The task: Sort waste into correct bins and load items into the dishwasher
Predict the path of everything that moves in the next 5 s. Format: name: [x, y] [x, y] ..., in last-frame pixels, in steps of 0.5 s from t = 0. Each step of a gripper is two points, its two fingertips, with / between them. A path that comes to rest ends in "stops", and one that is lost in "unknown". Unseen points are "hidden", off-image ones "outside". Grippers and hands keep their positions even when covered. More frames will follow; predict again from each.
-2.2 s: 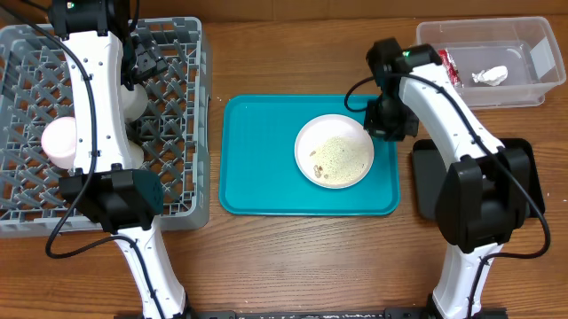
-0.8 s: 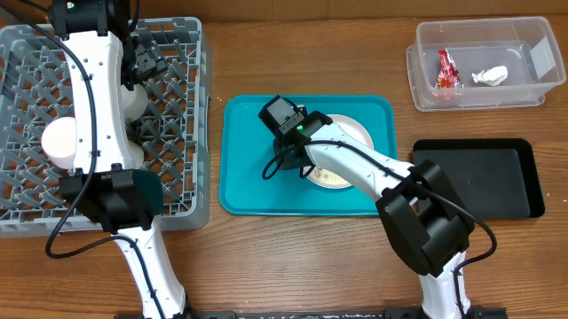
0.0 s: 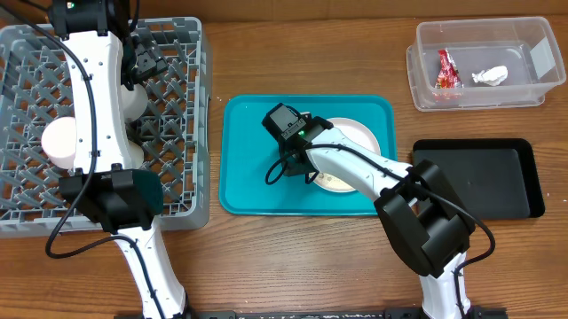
white plate: [343, 155] [351, 155] [362, 139] [389, 129] [447, 132] [470, 136] [476, 140] [476, 144] [475, 147] [473, 147] [471, 150]
rice with food scraps: [347, 163] [355, 163] [367, 147] [392, 139] [445, 149] [468, 156] [476, 167] [479, 181] [478, 188] stops
robot's right gripper: [305, 163]/[306, 163] [313, 158]/[313, 158] [325, 145]/[325, 145] [348, 132]/[348, 132] [415, 110]/[415, 110] [453, 103]/[453, 103] [464, 101]/[464, 101] [480, 105]/[480, 105] [479, 107]/[479, 107] [487, 103]/[487, 103] [481, 110]/[481, 110]

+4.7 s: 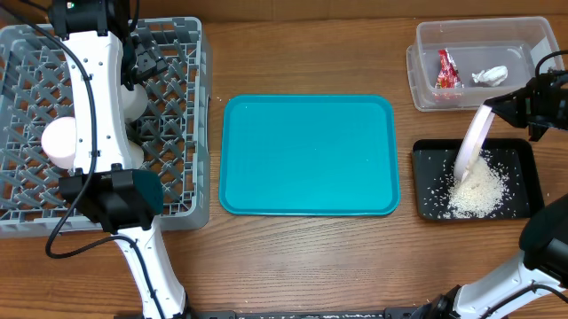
white plate: [473, 146] [470, 153] [480, 155] [480, 145] [479, 150] [410, 138] [339, 134] [264, 157] [248, 161] stops
robot's left gripper: [110, 98]/[153, 76] [110, 98]/[153, 76] [110, 98]/[153, 76] [110, 98]/[153, 76] [110, 98]/[153, 76] [110, 98]/[153, 76] [110, 99]/[153, 76] [110, 98]/[153, 76] [110, 98]/[153, 76] [110, 98]/[153, 76] [221, 108]/[257, 90]
robot's right gripper: [484, 105]/[484, 105] [485, 112]/[485, 112] [494, 115]/[494, 115] [493, 110]/[493, 110] [492, 113]/[492, 113] [468, 108]/[468, 108] [310, 120]/[310, 120] [228, 151]/[249, 150] [317, 109]/[356, 122] [473, 78]/[505, 118] [496, 81]/[525, 124]

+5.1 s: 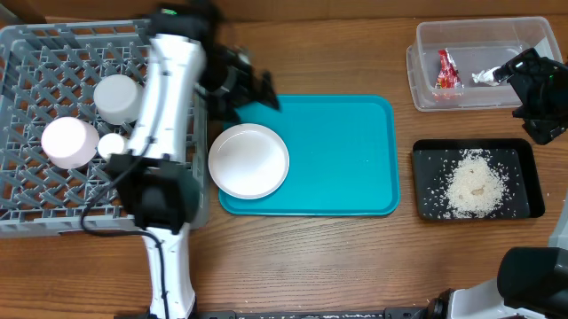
white plate: [248, 161] [249, 161] [250, 162] [245, 154] [217, 98] [189, 42] [189, 60] [190, 69] [190, 76] [191, 82] [191, 82]
robot's left gripper: [245, 124]/[283, 111] [276, 160]/[309, 162] [283, 163]/[298, 163] [282, 172]/[282, 172] [264, 72]/[264, 72] [205, 25]/[205, 25] [202, 46]/[202, 45] [200, 48]/[200, 48] [182, 59]/[197, 40] [168, 78]/[182, 48] [171, 127]/[209, 109]

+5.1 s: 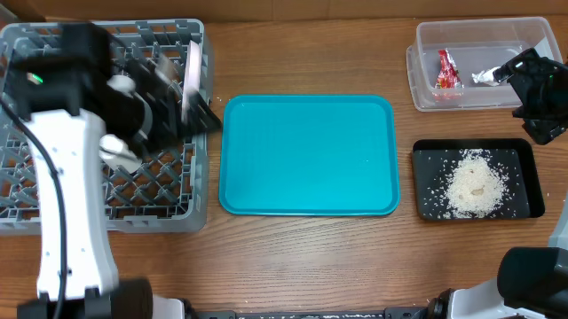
robot's left gripper: [182, 144]/[222, 129] [212, 216]/[256, 209] [200, 186]/[245, 189] [227, 173]/[262, 199] [216, 186]/[254, 212] [180, 181]/[226, 197] [157, 186]/[205, 187] stops
robot's right gripper: [496, 81]/[525, 124] [496, 81]/[525, 124] [496, 81]/[525, 124] [496, 81]/[525, 124] [496, 81]/[525, 124] [496, 81]/[525, 124] [496, 81]/[525, 124] [496, 81]/[525, 124] [496, 81]/[525, 124] [497, 81]/[526, 124] [550, 69]/outside

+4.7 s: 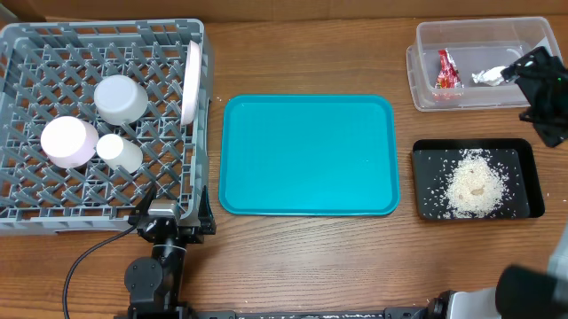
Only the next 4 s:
robot's right gripper: [510, 77]/[540, 122] [545, 66]/outside [462, 162]/[494, 187] [437, 179]/[476, 190] [432, 170]/[474, 173] [433, 169]/[477, 170] [419, 178]/[465, 179] stops

